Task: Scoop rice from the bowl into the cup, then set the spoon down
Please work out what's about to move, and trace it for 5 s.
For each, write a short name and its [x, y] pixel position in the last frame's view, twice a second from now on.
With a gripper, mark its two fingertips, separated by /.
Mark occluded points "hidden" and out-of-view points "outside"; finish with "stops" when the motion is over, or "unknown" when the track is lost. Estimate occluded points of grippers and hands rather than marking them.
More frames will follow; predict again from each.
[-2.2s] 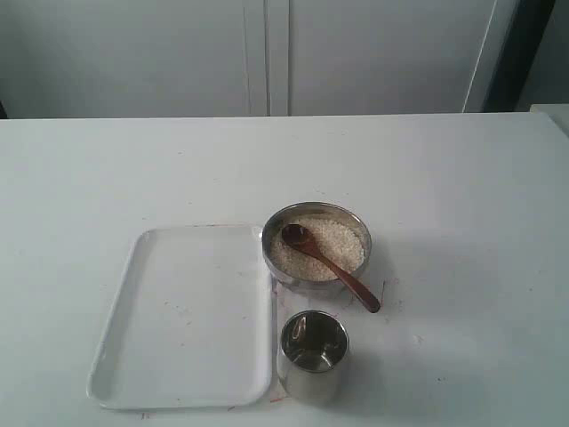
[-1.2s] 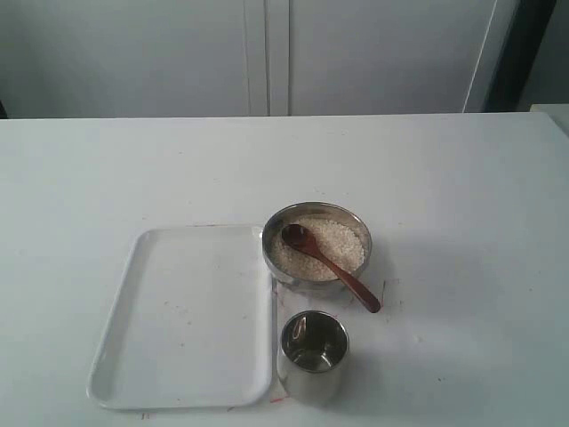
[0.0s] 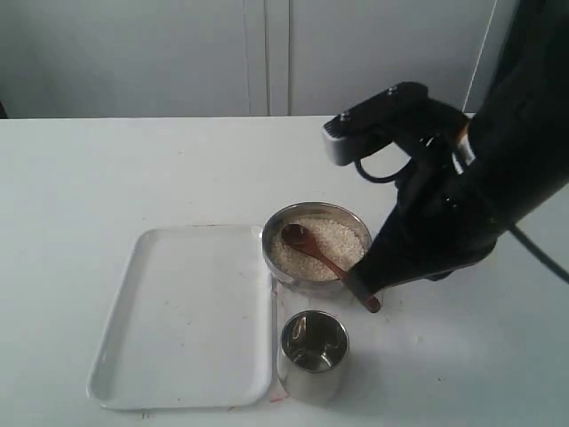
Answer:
brown wooden spoon: [329, 265] [329, 265] [329, 265] [329, 265] [329, 265] [329, 265] [330, 264] [341, 253] [416, 188] [389, 221] [363, 230]
robot's right gripper: [394, 274]/[394, 274] [361, 287]/[367, 283] [344, 293]/[378, 266] [340, 313]/[373, 287] [338, 316]/[370, 291] [340, 314]/[364, 295] [340, 309]/[363, 291] [360, 307]/[373, 297] [482, 243]/[497, 228] [451, 220]/[456, 201] [413, 237]/[413, 220]

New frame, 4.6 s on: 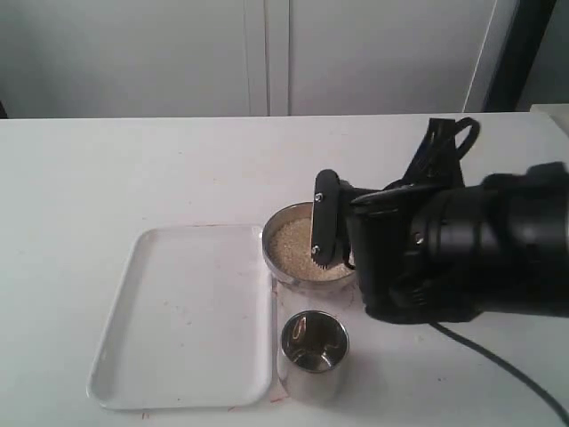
brown wooden spoon: [378, 233] [359, 229] [352, 225] [347, 229] hidden [331, 249] [332, 236] [337, 238] [376, 246] [416, 267] [425, 332]
robot's right gripper: [431, 220]/[434, 203] [411, 233]/[410, 217] [404, 225]/[404, 209] [407, 232]/[406, 216] [405, 251]/[405, 235] [385, 260]/[387, 244] [389, 269]/[396, 254] [386, 279]/[395, 265] [424, 282]/[434, 267] [501, 332]/[512, 312] [488, 421]/[497, 396]

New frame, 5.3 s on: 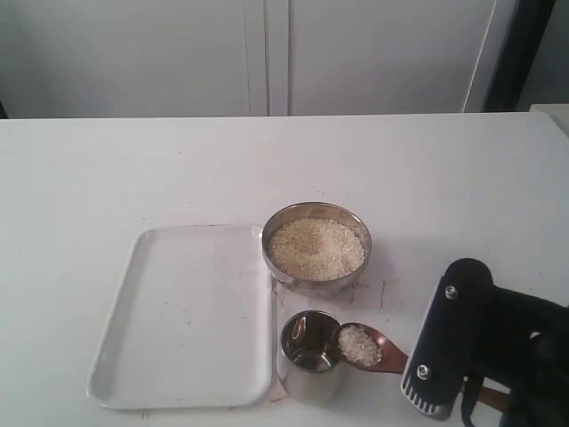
brown wooden spoon: [431, 374] [418, 349] [400, 338] [396, 325] [393, 312] [390, 300] [389, 288] [390, 279] [391, 277] [388, 265] [385, 262]
robot's right gripper: outside/[521, 405] [496, 398]/[503, 374] [470, 386]/[476, 363] [462, 365]/[466, 342] [465, 343]/[466, 320] [468, 316]/[464, 293] [468, 296]/[463, 274] [468, 282]/[462, 261] [466, 266]/[458, 245] [452, 250]/[443, 231] [451, 230]/[440, 212]

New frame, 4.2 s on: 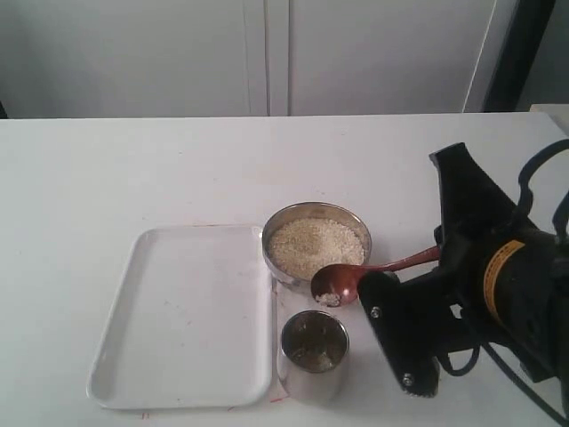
brown wooden spoon: [390, 266] [387, 264] [383, 262] [380, 260] [396, 241] [345, 263] hidden hidden hidden [194, 292] [199, 301]
robot's right gripper: [465, 250]/[456, 230] [452, 250]/[442, 231] [450, 226]/[439, 208] [451, 230]/[439, 212] [477, 259]/[485, 238] [395, 378]/[418, 369] [223, 259]/[246, 254] [178, 317]/[197, 313] [191, 322]/[207, 320] [191, 334]/[208, 331] [203, 347]/[219, 343]

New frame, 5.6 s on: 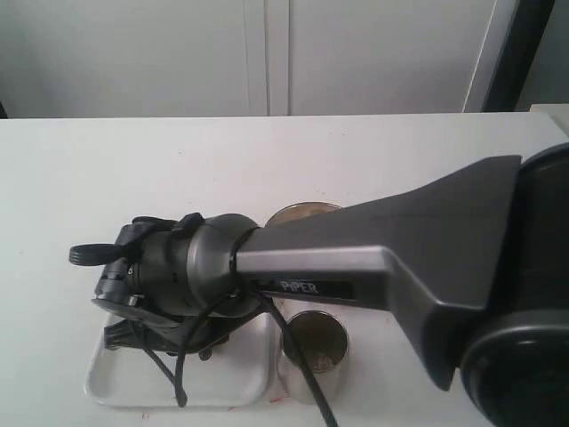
robot's right gripper: [197, 339]/[213, 335] [174, 334]/[209, 327] [216, 278]/[252, 255] [348, 332]/[389, 289] [473, 414]/[493, 386] [476, 407]/[482, 399] [444, 346]/[450, 342] outside outside outside outside

